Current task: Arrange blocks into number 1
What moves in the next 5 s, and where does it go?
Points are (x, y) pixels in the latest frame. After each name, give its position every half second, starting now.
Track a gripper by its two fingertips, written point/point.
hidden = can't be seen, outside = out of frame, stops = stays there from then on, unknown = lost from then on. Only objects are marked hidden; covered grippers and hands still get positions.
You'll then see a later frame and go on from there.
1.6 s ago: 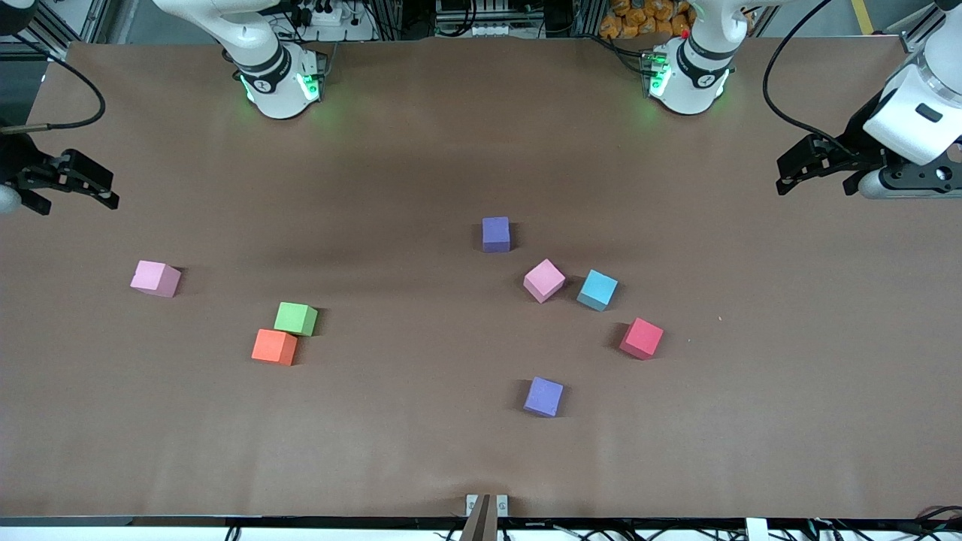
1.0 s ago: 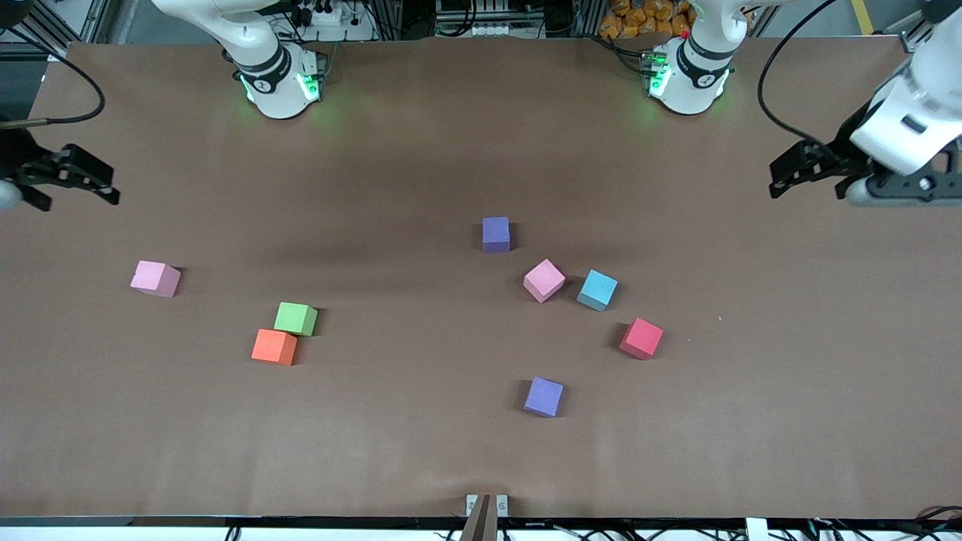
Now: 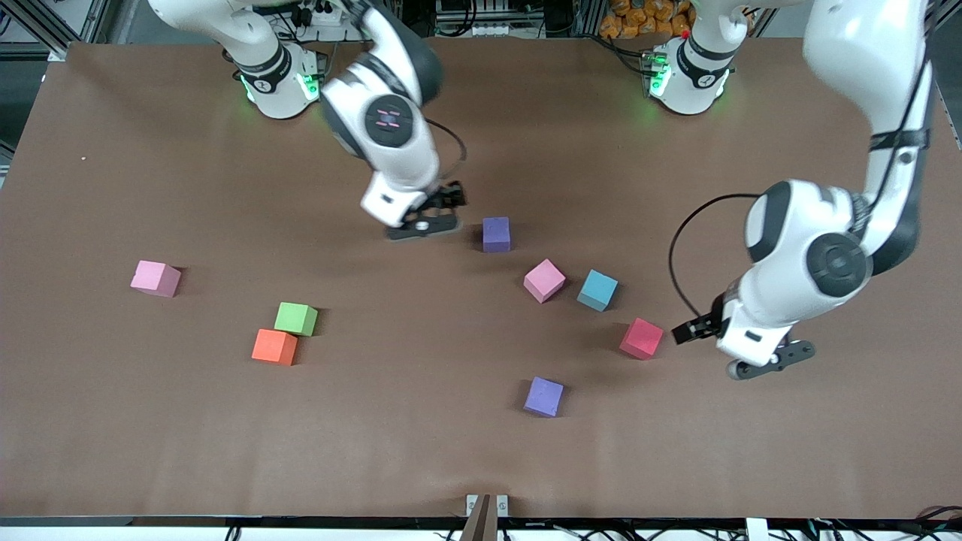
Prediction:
purple block: (496, 233) (496, 233) (496, 233) (495, 229) (491, 212) (486, 173) (485, 151) stops
red block: (642, 338) (642, 338) (642, 338) (642, 340) (642, 349) (591, 330) hidden hidden hidden (513, 231) (498, 212)
robot's left gripper: (681, 340)/(724, 325) (636, 355)/(667, 327) (635, 358)/(656, 323) (630, 355)/(650, 322) (639, 356)/(654, 337) (587, 341)/(608, 325) (511, 291)/(535, 281) (479, 238)/(504, 233) (482, 216)/(507, 214) (494, 228)/(519, 227) (483, 211)/(508, 212)
robot's right gripper: (408, 219)/(451, 211) (456, 217)/(495, 215) (474, 220)/(512, 218) (483, 226)/(518, 222) (481, 215)/(504, 213) (473, 154)/(494, 153) (472, 141)/(491, 138) (463, 148)/(492, 144) (449, 141)/(488, 136) (443, 102)/(484, 94) (414, 82)/(461, 73)

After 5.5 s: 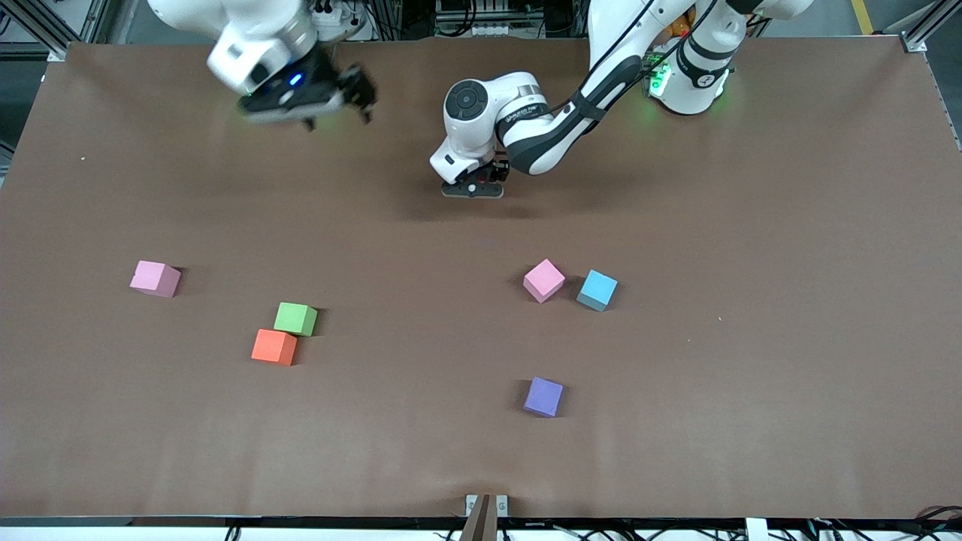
green block: (296, 319) (296, 319) (296, 319) (296, 319) (296, 319) (298, 318) (341, 298) (417, 260) (461, 228) (480, 204) (481, 198)
robot's left gripper: (466, 182)/(490, 183) (467, 178)/(490, 179) (467, 174)/(492, 175) (467, 190)/(505, 189) (516, 264)/(553, 248) (530, 289)/(558, 263) (529, 286)/(554, 261) (533, 289)/(552, 271) (555, 308)/(578, 293) (546, 296)/(572, 286) (542, 292)/(567, 284)
robot's right gripper: (315, 127)/(366, 120) (250, 215)/(297, 215) (253, 270)/(296, 272) (246, 303)/(288, 305) (259, 322)/(299, 325) (276, 327)/(307, 330) (308, 315)/(333, 316) (403, 269)/(425, 271) (461, 218)/(483, 219) (474, 204)/(494, 203) (470, 206)/(490, 205)

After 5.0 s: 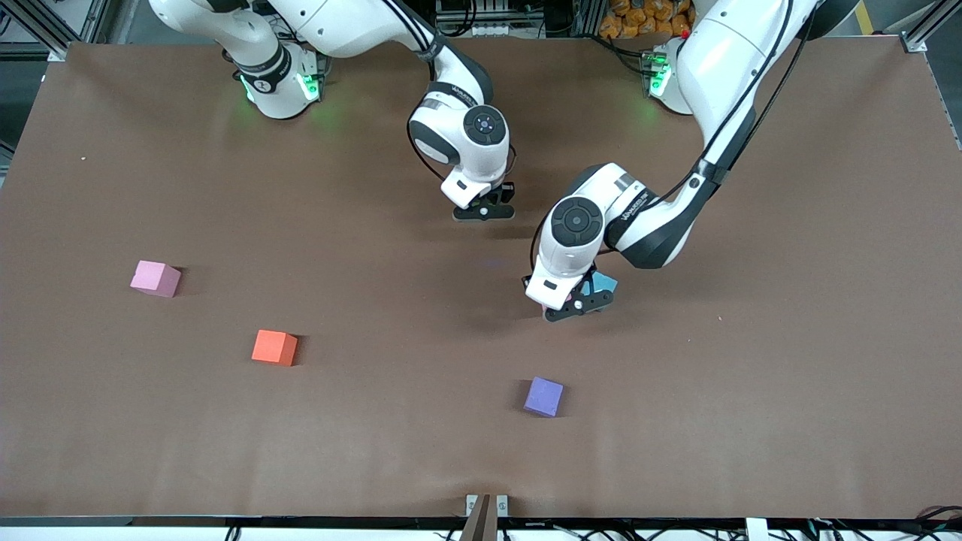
pink block: hidden (558, 289) (544, 280) (504, 253) (478, 231) (477, 226) stops
robot's left gripper: (542, 292)/(567, 284) (535, 286)/(560, 280) (520, 275)/(546, 271) (490, 247)/(516, 246) (467, 226)/(491, 226) (464, 221)/(487, 220) (463, 220)/(489, 219) (457, 235)/(496, 231) (530, 276)/(575, 269) (610, 321)/(658, 309) (678, 311)/(730, 301)
robot's right gripper: (470, 206)/(490, 205) (464, 207)/(491, 208) (440, 212)/(481, 211) (341, 247)/(387, 243) (214, 290)/(261, 289) (212, 301)/(256, 302) (218, 311)/(259, 312) (223, 322)/(264, 324) (240, 339)/(280, 342) (248, 350)/(288, 351) (246, 352)/(285, 354)

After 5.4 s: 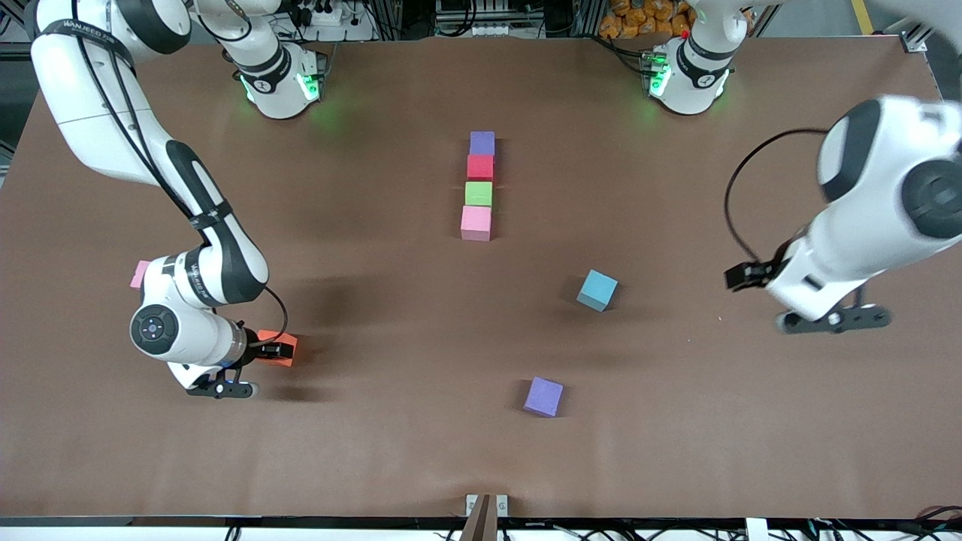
orange block: (274, 347) (324, 343) (398, 318) (446, 290) (465, 272) (469, 266) (473, 260) (473, 256) stops
robot's left gripper: (736, 287)/(792, 282) (792, 215)/(860, 215) (791, 184)/(860, 185) (783, 190)/(848, 192) (779, 193)/(844, 196) (773, 193)/(838, 197) (779, 197)/(844, 200) stops
robot's right gripper: (251, 353)/(286, 354) (295, 351)/(321, 352) (394, 319)/(419, 323) (435, 287)/(460, 290) (454, 268)/(477, 268) (456, 268)/(480, 268) (459, 263)/(483, 263) (461, 257)/(485, 257) (450, 251)/(487, 252) (414, 258)/(456, 260) (302, 289)/(350, 298)

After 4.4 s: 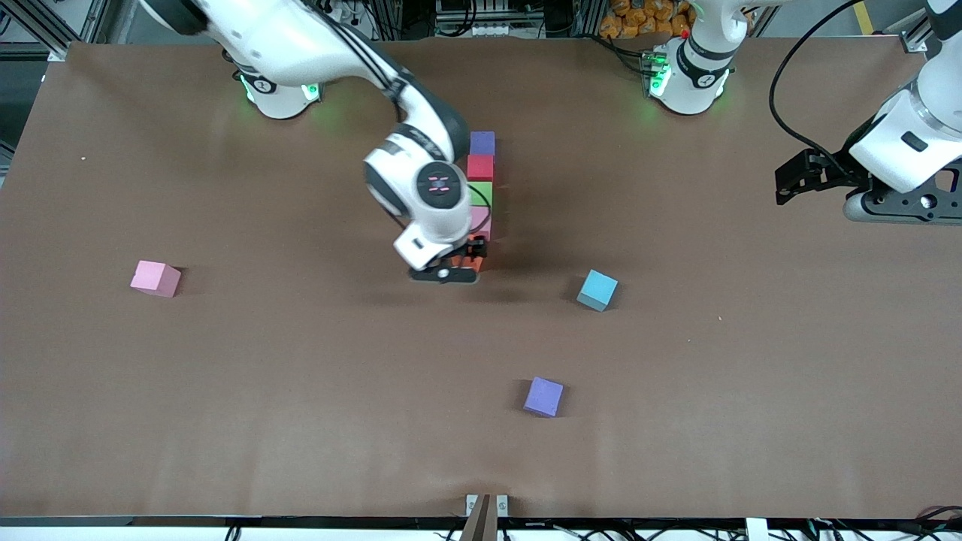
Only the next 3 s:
robot's right gripper: (428, 256)/(469, 258) (324, 280)/(372, 289) (218, 309)/(266, 318) (113, 306)/(161, 320) outside/(58, 282) outside/(57, 194) (29, 179)/(93, 179)

